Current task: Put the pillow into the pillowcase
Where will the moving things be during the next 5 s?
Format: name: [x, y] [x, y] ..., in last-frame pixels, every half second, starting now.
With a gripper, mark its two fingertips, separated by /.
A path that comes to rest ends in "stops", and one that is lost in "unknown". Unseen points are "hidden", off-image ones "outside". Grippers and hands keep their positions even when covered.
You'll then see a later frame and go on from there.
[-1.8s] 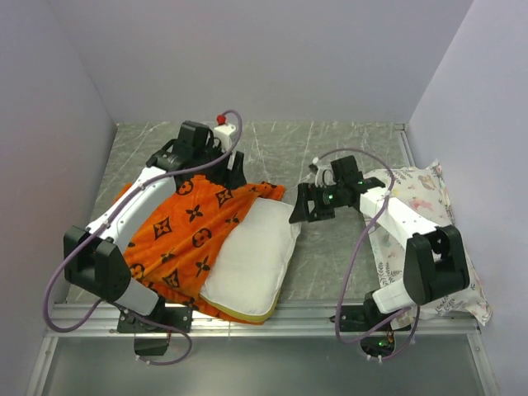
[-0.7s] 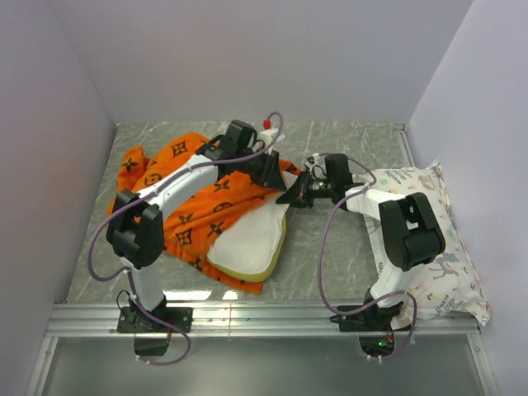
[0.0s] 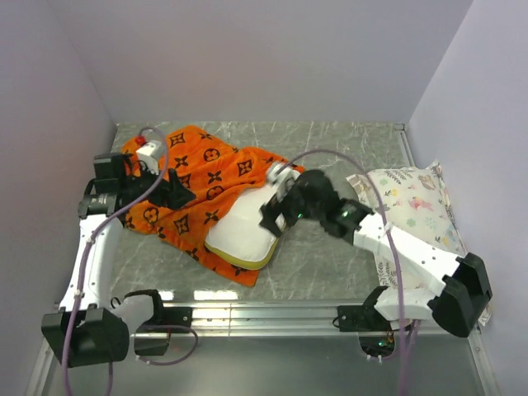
white pillow with yellow edge: [226, 203] [226, 203] [226, 203] [222, 184] [222, 182] [222, 182] [220, 179] [218, 176] [218, 186] [219, 197] [219, 200]
orange patterned pillowcase: [196, 194] [196, 194] [196, 194] [189, 179] [188, 179] [188, 182] [185, 178] [183, 174] [192, 188] [201, 202] [203, 206]
robot's left gripper: [177, 188]/[195, 195] [157, 185]/[173, 186] [155, 186]/[171, 189] [167, 215]/[182, 236] [169, 227]/[179, 255] [175, 223]/[181, 253] [220, 235]/[212, 263] [227, 229]/[221, 247] [284, 265]/[284, 265] [280, 275]/[272, 298] [228, 199]/[234, 213]
robot's right gripper: [261, 222]/[278, 201] [246, 266]/[251, 237] [244, 270]/[247, 243] [241, 220]/[241, 220] [236, 230]/[238, 226] [242, 231]/[242, 231] [234, 205]/[234, 205] [233, 209]/[233, 209] [214, 217]/[214, 217] [216, 244]/[221, 242] [258, 235]/[267, 227]

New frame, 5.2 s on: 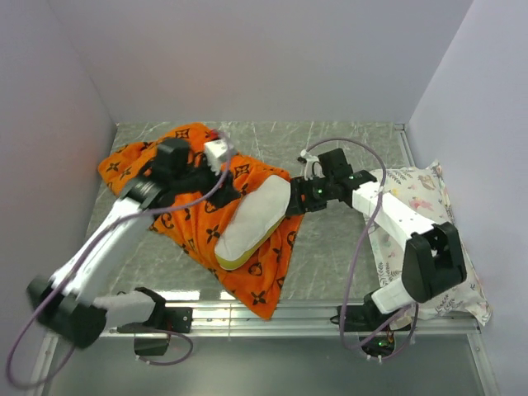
white pillow with yellow edge: [219, 200] [219, 200] [213, 214] [217, 214] [217, 215] [217, 215] [206, 205] [195, 195] stops
orange patterned pillowcase: [203, 206] [203, 206] [203, 218] [205, 221] [205, 221] [205, 221] [207, 215] [209, 209] [210, 202] stops
robot's left gripper: [228, 180]/[240, 195] [242, 206]/[244, 208] [273, 227]/[273, 227] [241, 210]/[245, 235] [273, 205]/[275, 234] [286, 207]/[288, 236] [274, 213]/[274, 213] [244, 198]/[244, 198] [250, 188]/[254, 197] [239, 196]/[253, 221] [220, 211]/[236, 234]
robot's right gripper: [285, 215]/[298, 212] [286, 213]/[290, 214] [274, 220]/[274, 220] [294, 191]/[310, 188] [293, 192]/[310, 188] [298, 203]/[298, 203] [312, 221]/[312, 221] [337, 214]/[337, 214] [338, 210]/[338, 210] [309, 198]/[325, 194] [287, 226]/[292, 225]

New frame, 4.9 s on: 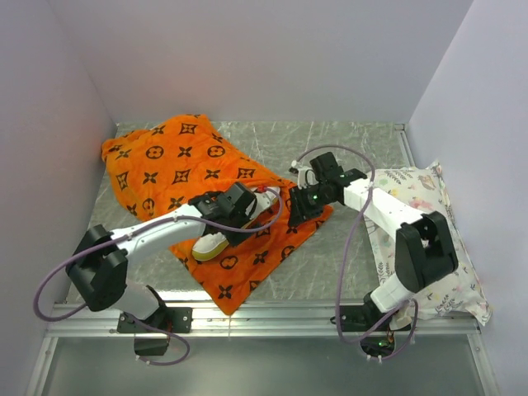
white pillow with yellow edge: [196, 192] [199, 186] [212, 185] [224, 183] [230, 175] [229, 173] [221, 175] [217, 178] [219, 176] [215, 175] [215, 179]
orange patterned pillowcase: [209, 203] [210, 199] [221, 200] [226, 198] [225, 187] [223, 183] [214, 186] [213, 189] [211, 187] [210, 185] [207, 190]
robot's left gripper: [221, 213]/[237, 236] [226, 218]/[227, 220] [250, 203]/[250, 203] [261, 196]/[261, 196] [272, 179]/[272, 179] [270, 177]/[270, 177] [257, 181]/[257, 181] [250, 189]/[250, 189] [256, 182]/[256, 182] [255, 184]/[255, 184] [250, 194]/[250, 194]
robot's right gripper: [289, 225]/[294, 224] [285, 235]/[292, 234] [298, 203]/[311, 203] [291, 207]/[299, 208] [275, 199]/[275, 200] [259, 185]/[259, 185] [288, 199]/[288, 199] [315, 197]/[315, 197] [264, 195]/[264, 195] [260, 188]/[260, 188] [310, 198]/[311, 198]

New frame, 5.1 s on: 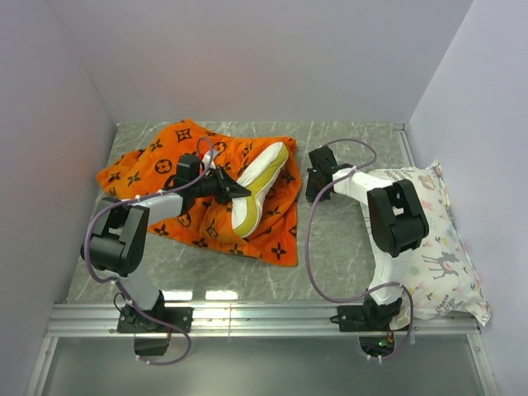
white pillow with yellow edge: [214, 180] [214, 179] [215, 179] [216, 178] [216, 177] [215, 177] [214, 179] [218, 185] [221, 191] [222, 193] [217, 191]
robot's left gripper: [250, 194]/[250, 194] [252, 188]/[252, 188] [253, 186]/[253, 186] [256, 186]/[256, 186] [257, 181]/[257, 181] [255, 185]/[255, 185] [248, 191]/[248, 191] [250, 209]/[253, 210] [269, 173]/[279, 187] [281, 180]/[291, 194] [260, 182]/[260, 182]
robot's right gripper: [308, 199]/[311, 200] [265, 188]/[278, 188] [261, 189]/[271, 191] [273, 196]/[285, 197] [262, 191]/[275, 194] [268, 192]/[268, 192] [299, 188]/[299, 188] [300, 199]/[300, 199] stops

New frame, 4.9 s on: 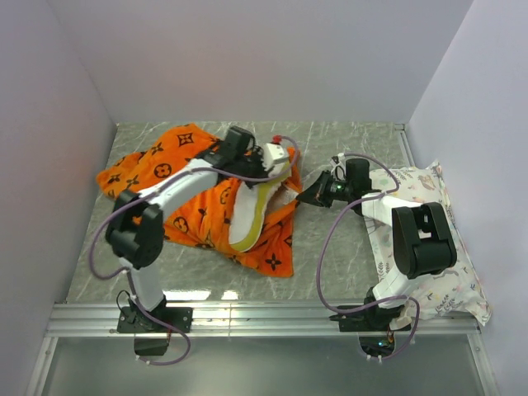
white pillow with yellow edge: [217, 191] [216, 196] [216, 193] [220, 185] [222, 184] [222, 184] [222, 180] stops
orange patterned pillowcase: [205, 196] [205, 199] [205, 197] [207, 189] [207, 186] [207, 184] [207, 182] [206, 180] [207, 180] [208, 181] [215, 182]
robot's left gripper: [268, 181]/[268, 181] [260, 216]/[260, 216] [274, 190]/[274, 190] [261, 174]/[274, 188] [257, 195]/[270, 220] [268, 214]/[273, 224] [262, 198]/[262, 198] [265, 198]/[265, 198] [266, 198]/[266, 198] [265, 197]/[265, 197] [283, 197]/[286, 198]
robot's right gripper: [298, 197]/[298, 197] [296, 192]/[296, 192] [293, 190]/[293, 190] [284, 167]/[284, 167] [283, 167]/[283, 167] [288, 176]/[288, 176] [298, 181]/[308, 185] [279, 202]/[289, 204] [274, 198]/[285, 202] [277, 203]/[277, 203] [281, 191]/[281, 191]

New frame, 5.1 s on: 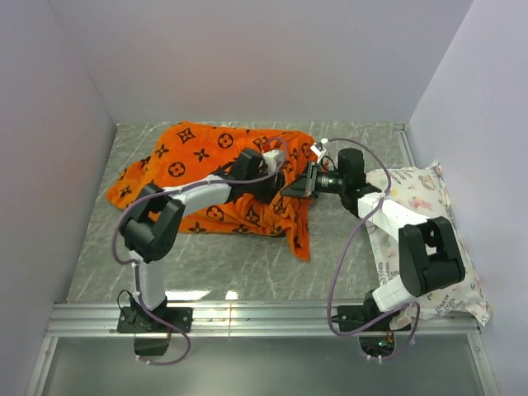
orange patterned pillowcase: [217, 182] [218, 185] [219, 186] [224, 186] [230, 189] [230, 189] [231, 187] [231, 186] [233, 181] [227, 167] [231, 177]
robot's left gripper: [278, 200]/[289, 204] [250, 168]/[268, 181] [263, 203]/[264, 204] [286, 172]/[288, 173] [227, 156]/[245, 166] [148, 198]/[169, 207] [126, 190]/[148, 197] [116, 205]/[136, 214] [138, 206]/[138, 206] [109, 180]/[109, 180] [47, 97]/[47, 97]
robot's right gripper: [281, 192]/[281, 192] [286, 197]/[286, 197] [286, 200]/[286, 200] [254, 185]/[255, 186] [326, 189]/[341, 187] [300, 233]/[314, 221] [333, 214]/[351, 202] [322, 235]/[337, 220] [326, 224]/[326, 224] [343, 188]/[343, 188] [409, 117]/[409, 117]

